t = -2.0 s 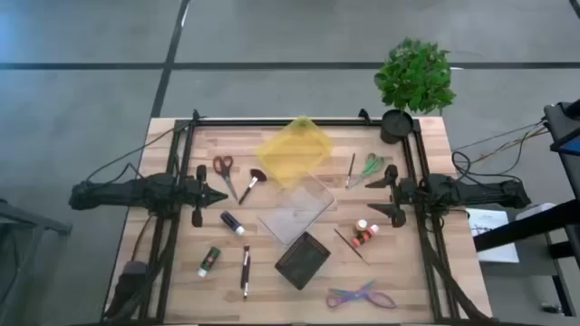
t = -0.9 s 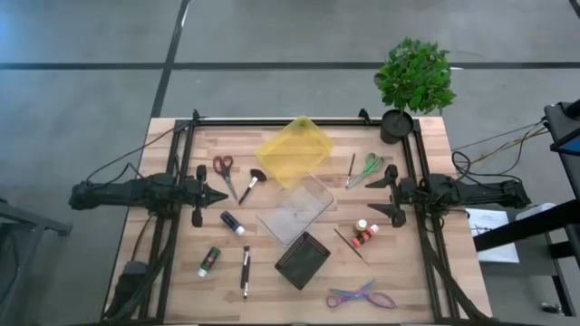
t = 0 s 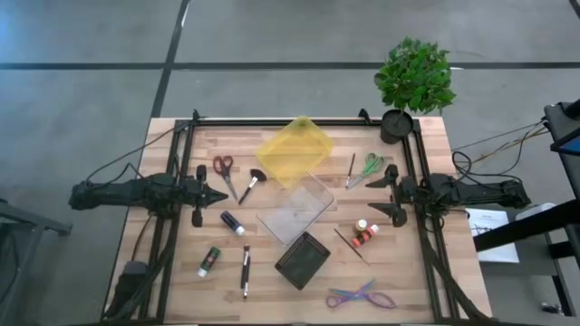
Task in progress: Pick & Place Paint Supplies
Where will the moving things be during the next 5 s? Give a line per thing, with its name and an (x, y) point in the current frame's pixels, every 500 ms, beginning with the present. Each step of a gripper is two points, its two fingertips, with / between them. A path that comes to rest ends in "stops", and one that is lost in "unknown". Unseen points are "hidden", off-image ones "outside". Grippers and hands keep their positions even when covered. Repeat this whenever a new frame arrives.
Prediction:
robot's left gripper: (228, 196)/(228, 197) (228, 196)/(228, 197) (228, 196)/(228, 197) (228, 196)/(228, 197) (226, 187)/(226, 187) (216, 179)/(216, 179) (214, 173)/(214, 173) (203, 165)/(204, 169) (196, 163)/(198, 180) (201, 166)/(204, 183) (201, 157)/(205, 175)
robot's right gripper: (367, 204)/(365, 187) (372, 208)/(368, 189) (379, 199)/(374, 181) (370, 203)/(365, 186) (372, 199)/(367, 181) (373, 189)/(371, 170) (369, 185)/(369, 167) (371, 173)/(374, 156) (364, 189)/(361, 172) (351, 183)/(357, 166) (368, 213)/(372, 195)

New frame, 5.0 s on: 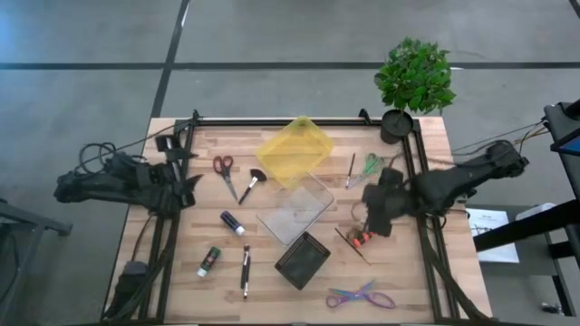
gold paint bottle with white cap: (360, 227) (360, 227) (360, 227) hidden hidden hidden hidden hidden hidden (344, 230) (335, 236)
robot's left gripper: (201, 157)/(205, 175) (213, 167)/(215, 185) (214, 181)/(212, 200) stops
robot's right gripper: (368, 213)/(372, 195) (367, 223)/(372, 206) (361, 231)/(366, 213) (364, 227)/(366, 209) (361, 230)/(363, 212) (361, 230)/(363, 213) (360, 230)/(363, 213) (360, 230)/(362, 213) (359, 223)/(360, 217) (356, 223)/(357, 217) (334, 238)/(334, 231)

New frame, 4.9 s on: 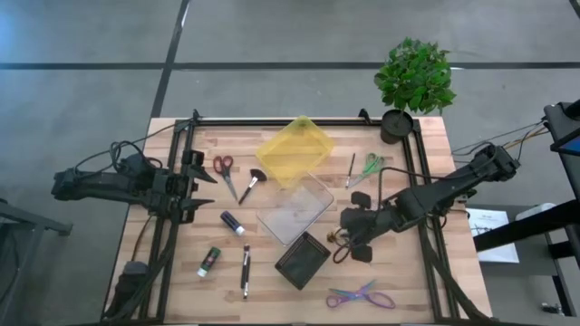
robot's right gripper: (339, 235)/(340, 228) (313, 255)/(312, 247) (301, 261)/(301, 253) (304, 257)/(305, 249) (313, 247)/(315, 241) (314, 246)/(316, 240) (312, 246)/(314, 239) (309, 246)/(311, 240) stops

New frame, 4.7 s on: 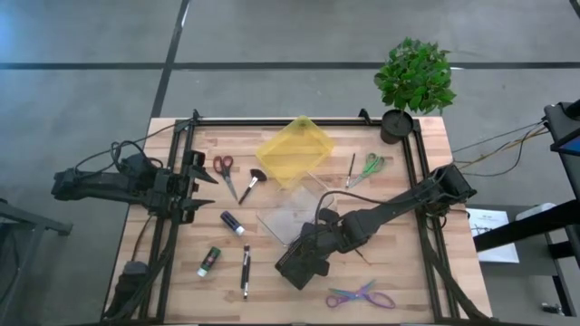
robot's right gripper: (309, 247)/(311, 240) (309, 248)/(310, 242) (310, 248)/(311, 241) (308, 249)/(311, 236) (309, 251)/(312, 238) (329, 250)/(333, 236) (363, 240)/(368, 227) (366, 244)/(370, 232) (356, 237)/(360, 225) (357, 236)/(363, 224) (377, 237)/(382, 226)

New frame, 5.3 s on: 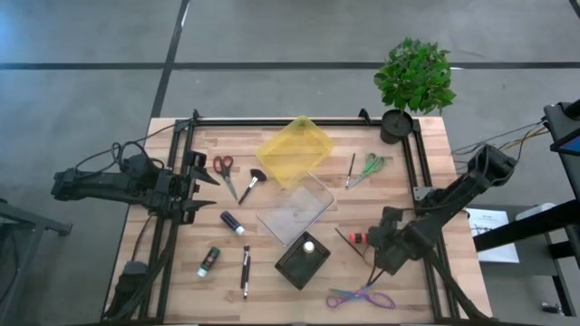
orange-red paint bottle: (363, 238) (363, 236) (362, 234) (360, 238) (343, 243) (327, 250) (318, 256) (316, 258) stops
robot's left gripper: (220, 185)/(217, 203) (220, 185)/(217, 203) (220, 185)/(217, 203) (220, 185)/(217, 203) (227, 192)/(225, 209) (260, 220)/(256, 234) (304, 252)/(298, 263) (311, 261)/(304, 271) (311, 261)/(304, 271) (311, 260)/(304, 270) (311, 258)/(306, 266)
robot's right gripper: (375, 244)/(377, 231) (375, 243)/(376, 231) (373, 243)/(373, 232) (371, 244)/(372, 238) (349, 250)/(350, 243) (326, 258)/(325, 250) (323, 267)/(322, 259) stops

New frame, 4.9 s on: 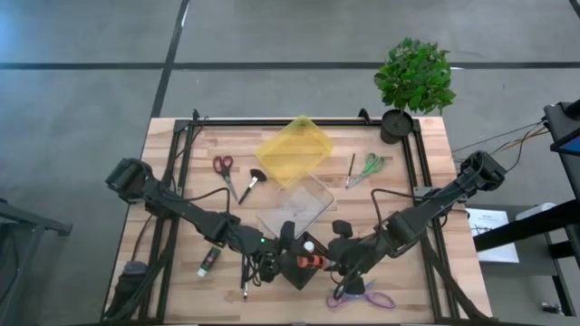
orange-red paint bottle: (314, 262) (314, 263) (314, 264) (314, 264) (314, 265) (312, 279) (312, 281) (293, 292) (290, 286) (288, 281) (290, 273)
robot's left gripper: (311, 257)/(305, 267) (311, 259)/(306, 267) (310, 260)/(306, 266) (309, 259)/(305, 266) (310, 262)/(306, 270) (307, 271)/(302, 280) (306, 275)/(301, 284) (290, 283)/(284, 292) (289, 283)/(284, 292) (283, 273)/(279, 282) (284, 266)/(280, 276)
robot's right gripper: (324, 269)/(323, 261) (324, 269)/(323, 261) (324, 271)/(322, 258) (327, 277)/(325, 263) (335, 268)/(337, 259) (330, 268)/(333, 263) (338, 284)/(341, 281) (348, 306)/(351, 302) (344, 283)/(348, 279) (387, 262)/(388, 243) (335, 272)/(331, 256)

